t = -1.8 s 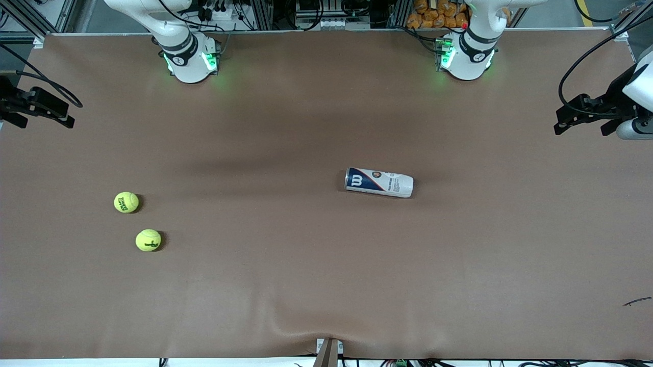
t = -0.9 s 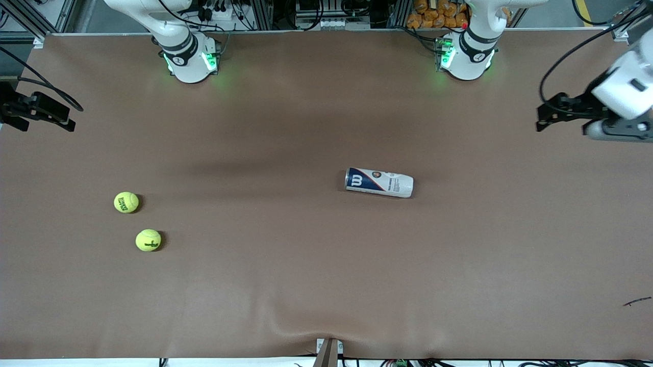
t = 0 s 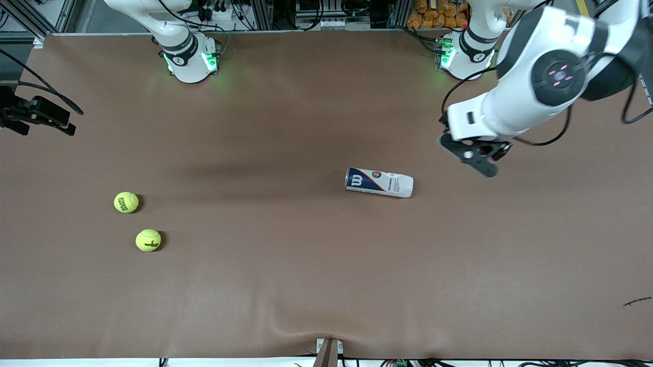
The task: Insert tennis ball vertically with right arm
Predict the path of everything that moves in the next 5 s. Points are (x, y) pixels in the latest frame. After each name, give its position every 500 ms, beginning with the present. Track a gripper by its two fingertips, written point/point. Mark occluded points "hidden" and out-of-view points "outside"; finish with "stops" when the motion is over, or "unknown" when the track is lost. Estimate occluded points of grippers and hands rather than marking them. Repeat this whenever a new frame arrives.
white and blue tennis ball can: (380, 182) (380, 182) (380, 182) (380, 182) (380, 182) (380, 182) (380, 183) (379, 186) (373, 188) (357, 185) (337, 181)
robot's left gripper: (447, 131)/(477, 152) (425, 149)/(440, 179) (405, 157)/(410, 187) (387, 170)/(387, 197) (385, 168)/(383, 194) (386, 168)/(382, 193) (389, 172)/(385, 196) (389, 178)/(385, 194) (384, 179)/(381, 198) (369, 178)/(365, 199) (352, 181)/(347, 200)
robot's right gripper: (30, 132)/(73, 132) (32, 132)/(75, 132) (42, 140)/(83, 140) (73, 168)/(109, 169) (84, 183)/(116, 186) (86, 188)/(118, 191) (88, 192)/(119, 195) (97, 196)/(126, 198) (110, 200)/(137, 202) (113, 199)/(139, 201) (117, 202)/(135, 203)

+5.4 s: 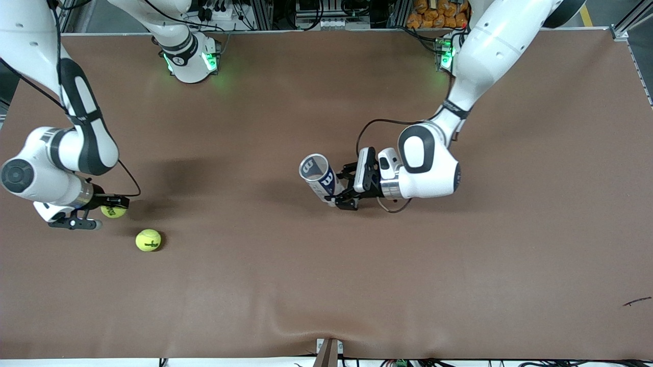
white and blue tennis ball can: (321, 180) (312, 176) (303, 172) (297, 169) stops
yellow tennis ball: (113, 207) (146, 190) (178, 174) (212, 162) (250, 159) (288, 155) (292, 159) (294, 165) (297, 172) stops
robot's left gripper: (329, 179)/(325, 198) (309, 173)/(307, 191) (301, 167)/(300, 185) stops
robot's right gripper: (105, 204)/(125, 205) (103, 186)/(124, 188) (145, 170)/(167, 173) (215, 149)/(236, 158) (259, 144)/(276, 157) (289, 144)/(305, 158) (286, 144)/(305, 163) (284, 144)/(305, 165) (220, 180)/(243, 201) (142, 220)/(167, 237) (127, 241)/(150, 256)

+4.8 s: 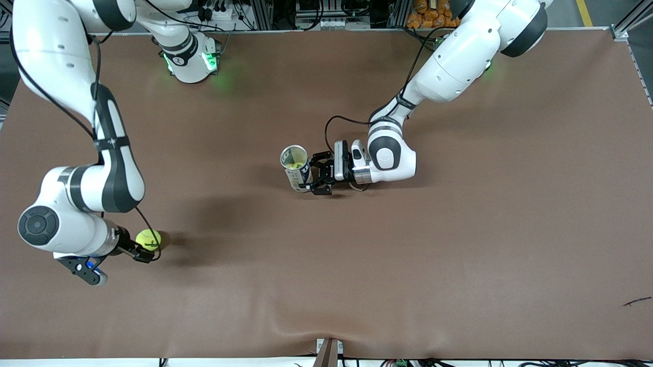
yellow tennis ball: (148, 241) (148, 241) (150, 240) (149, 240) (151, 233) (182, 198) (242, 159) (276, 154) (295, 155) (297, 162) (299, 165)
robot's right gripper: (127, 238)/(150, 254) (137, 236)/(159, 250) (140, 233)/(160, 247) (142, 235)/(157, 245) (141, 230)/(157, 241) (167, 194)/(186, 204) (245, 143)/(264, 156) (282, 141)/(297, 157) (288, 144)/(304, 160) (282, 145)/(303, 167) (259, 138)/(282, 160)

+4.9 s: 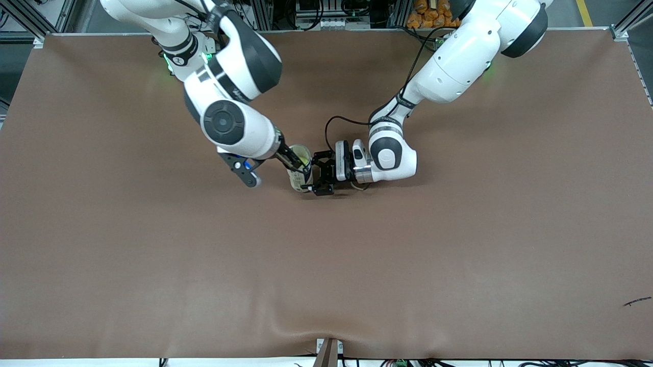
robot's left gripper: (301, 166)/(301, 187) (306, 164)/(306, 188) (310, 162)/(311, 187) (324, 152)/(324, 177) (352, 155)/(350, 182) (392, 158)/(387, 185) (428, 159)/(423, 187) (454, 157)/(453, 186) (473, 146)/(484, 173) (466, 139)/(493, 154) (481, 148)/(515, 157)
robot's right gripper: (272, 137)/(294, 159) (204, 154)/(232, 172) (140, 170)/(172, 180) (65, 160)/(102, 161) (36, 137)/(76, 136) (17, 128)/(61, 128) (18, 127)/(61, 130) (26, 128)/(67, 128) stops

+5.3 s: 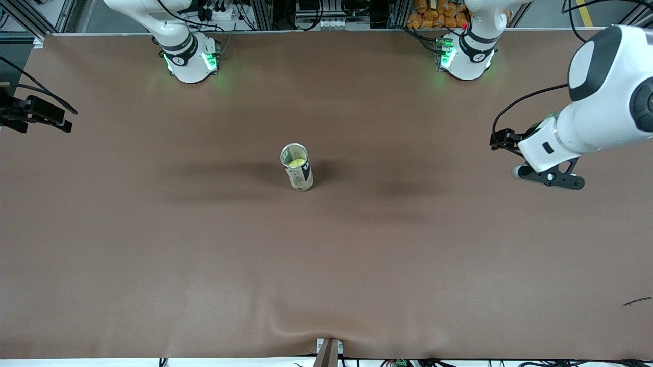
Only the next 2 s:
robot's left gripper: (494, 147)/(530, 154) (507, 137)/(545, 143) (548, 139)/(590, 140) (551, 119)/(595, 117) (552, 118)/(595, 115)

